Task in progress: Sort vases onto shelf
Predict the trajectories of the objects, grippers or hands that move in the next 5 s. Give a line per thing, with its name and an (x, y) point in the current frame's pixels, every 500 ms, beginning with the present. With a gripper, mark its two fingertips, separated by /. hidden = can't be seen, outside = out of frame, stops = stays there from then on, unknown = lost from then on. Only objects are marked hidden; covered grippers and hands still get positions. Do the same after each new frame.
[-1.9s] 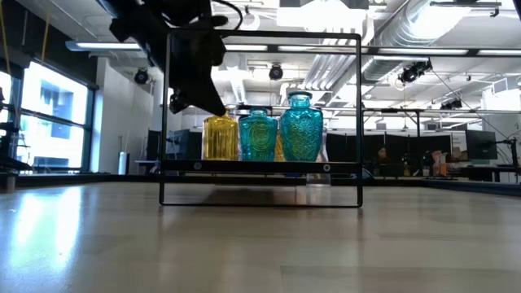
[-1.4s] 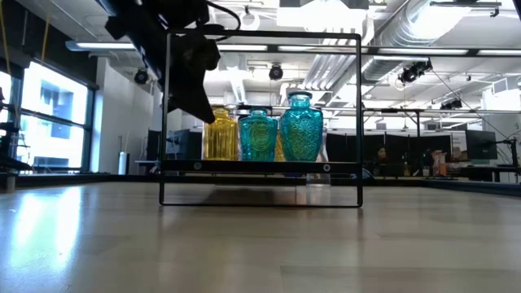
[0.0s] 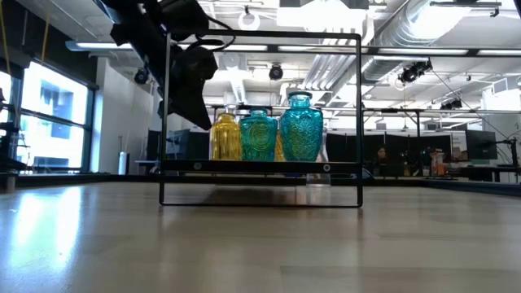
robot's left gripper: (210, 129)/(210, 129) (223, 119)/(223, 119) (223, 121)/(223, 121) (224, 130)/(224, 130) (225, 135)/(225, 135) (224, 136)/(224, 136) (225, 135)/(225, 135) (227, 86)/(227, 86) outside outside outside
robot's right gripper: outside outside outside outside outside outside outside outside (315, 19)/(316, 19) (323, 39)/(328, 43) (324, 42)/(330, 48)

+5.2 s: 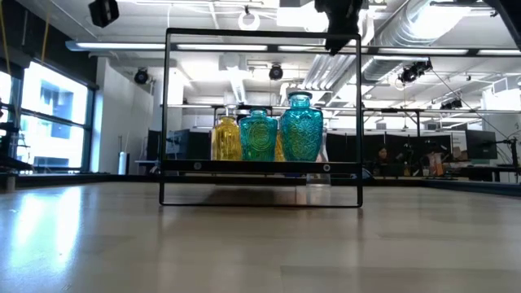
robot's right gripper: (327, 50)/(331, 56) (315, 79)/(320, 83) (317, 98)/(322, 106) (315, 109)/(321, 116) (307, 109)/(314, 115) (304, 108)/(312, 115) (303, 109)/(313, 115) (311, 109)/(319, 115) (310, 123)/(317, 129) (314, 133)/(321, 138) (318, 134)/(323, 137)

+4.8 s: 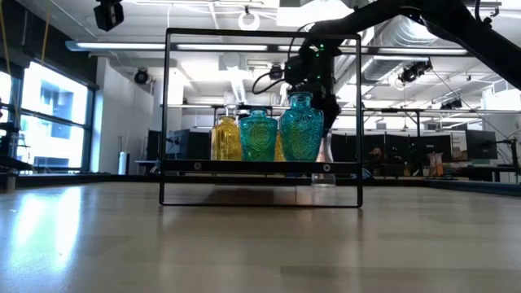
clear glass carafe vase: (323, 156) (324, 156) (332, 156) (332, 143) (334, 114) (336, 77) (337, 33) (331, 20) (321, 52) (313, 79) (309, 96)
robot's right gripper: (317, 133)/(324, 138) (320, 135)/(322, 136) (329, 135)/(329, 135) (331, 121)/(331, 121) (337, 91)/(337, 91) (343, 53)/(343, 53) (358, 4)/(358, 4) outside (332, 13)/(332, 13) (320, 42)/(320, 42) (314, 54)/(314, 54)

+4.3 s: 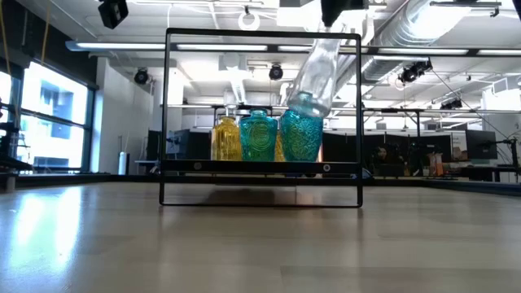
clear glass carafe vase: (315, 72) (311, 89) (306, 107) (306, 113) stops
robot's left gripper: outside outside outside outside outside outside outside outside outside (33, 4)/outside (2, 70)/outside
robot's right gripper: (327, 25)/(327, 25) (316, 52)/(316, 52) (310, 58)/(310, 58) (310, 69)/(310, 69) (307, 72)/(307, 72) (306, 79)/(306, 79) (304, 77)/(304, 77) (295, 58)/(299, 66) (289, 16)/(294, 28) outside outside

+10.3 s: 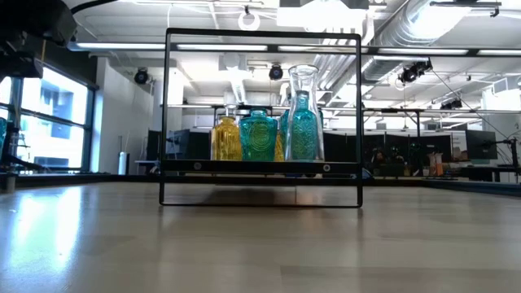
teal cylindrical textured vase: (0, 145) (0, 145) (0, 146) (35, 125) (113, 123) (156, 115) (184, 114) (195, 120) (207, 123) (210, 125) (212, 127)
robot's left gripper: outside outside outside (43, 96)/(34, 91) (111, 98)/(109, 96) (154, 100)/(155, 96) (186, 89)/(188, 85) (192, 102)/(194, 98) (201, 102)/(204, 97) (204, 109)/(208, 104) (207, 108)/(211, 103)

